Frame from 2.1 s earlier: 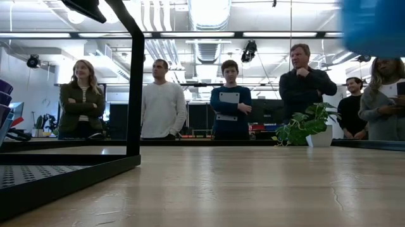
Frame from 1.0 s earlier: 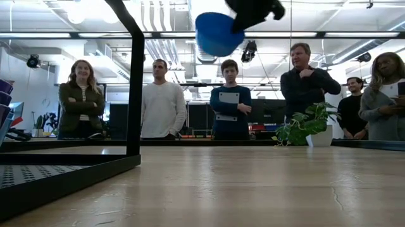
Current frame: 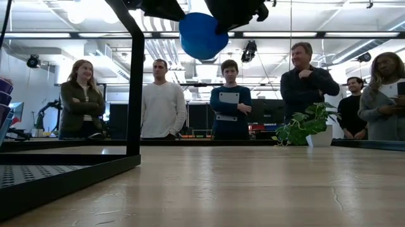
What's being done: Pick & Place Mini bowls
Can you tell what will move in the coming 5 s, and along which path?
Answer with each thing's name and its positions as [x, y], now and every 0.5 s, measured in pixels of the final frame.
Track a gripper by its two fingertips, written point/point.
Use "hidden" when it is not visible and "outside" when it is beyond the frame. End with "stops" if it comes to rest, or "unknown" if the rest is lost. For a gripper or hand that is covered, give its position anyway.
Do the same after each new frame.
blue mini bowl: [204, 36] [203, 40] [199, 39] [191, 36] [156, 36] [76, 28] [26, 30] [8, 45] [5, 52] [3, 76] [2, 96]
robot's left gripper: [176, 18]/[181, 17] [180, 32]/[184, 31] [180, 33]/[180, 33] [180, 31]/[180, 31] [151, 33]/[151, 33] [83, 44]/[83, 44] [41, 48]/[41, 48] [22, 55]/[22, 55] [15, 61]/[15, 61] outside outside
robot's right gripper: [214, 34]/[214, 34] [215, 34]/[215, 34] [213, 33]/[214, 33] [207, 25]/[214, 26] outside outside outside outside outside outside outside

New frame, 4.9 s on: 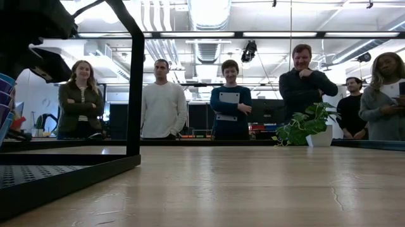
blue mini bowl: [2, 91] [3, 112] stops
robot's left gripper: outside outside [19, 76]/[5, 68] [62, 18]/[62, 18] outside outside outside outside outside outside outside

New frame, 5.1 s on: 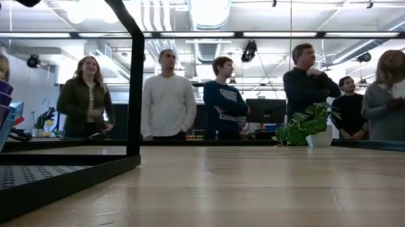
robot's left gripper: outside outside outside outside outside outside outside outside [66, 9]/[66, 9] [64, 24]/[64, 24] [70, 41]/[70, 41]
robot's right gripper: outside outside outside outside [331, 17]/[331, 17] [328, 44]/[328, 44] stops

